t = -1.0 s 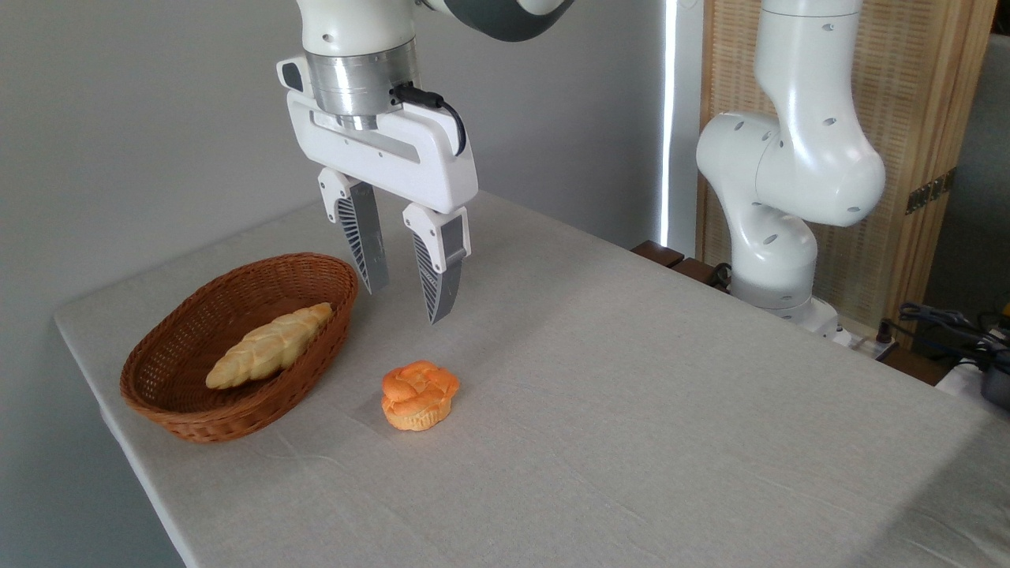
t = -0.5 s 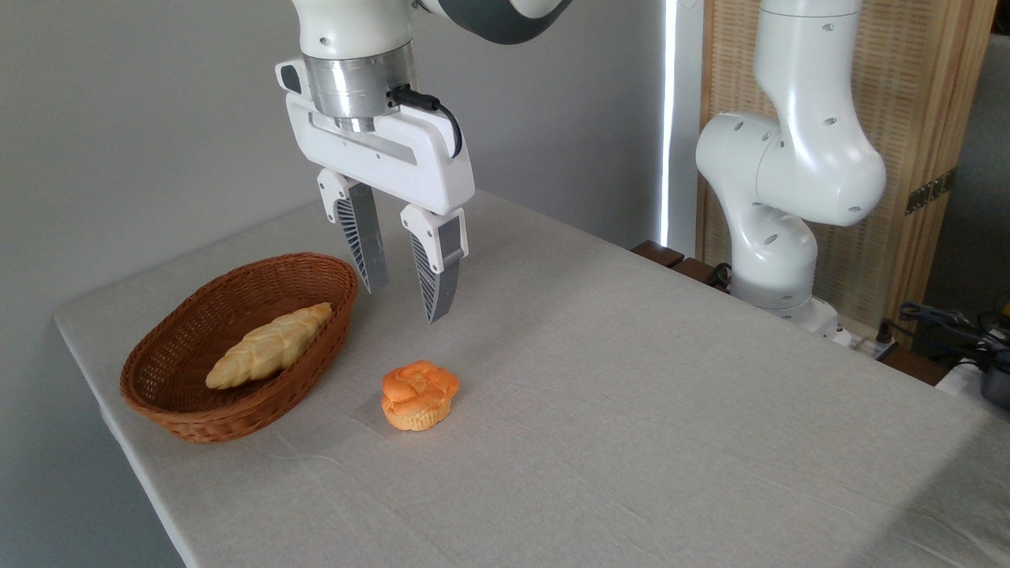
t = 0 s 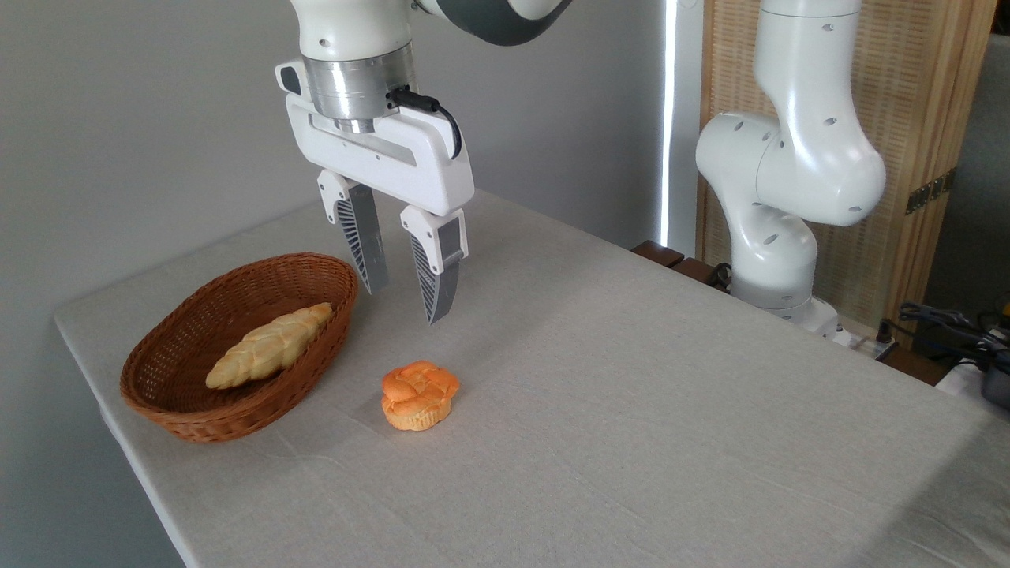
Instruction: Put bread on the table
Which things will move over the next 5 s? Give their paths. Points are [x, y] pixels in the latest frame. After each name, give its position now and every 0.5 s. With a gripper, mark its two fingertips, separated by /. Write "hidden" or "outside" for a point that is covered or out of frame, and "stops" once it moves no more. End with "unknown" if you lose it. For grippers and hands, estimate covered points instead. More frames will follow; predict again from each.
braided bread loaf: [270, 347] [270, 347] [270, 347] [270, 347] [270, 347] [267, 351] [260, 354] [254, 337] [271, 312] [356, 343] [447, 394]
robot gripper: [371, 295]/[431, 325] [363, 292]/[423, 322] [284, 275]/[341, 306] [230, 282]/[294, 308] [245, 328]/[303, 347] [242, 340]/[298, 355] [249, 342]/[287, 357] [248, 321]/[281, 335] [266, 293]/[300, 308] [349, 320]/[385, 338] [430, 363]/[472, 382]

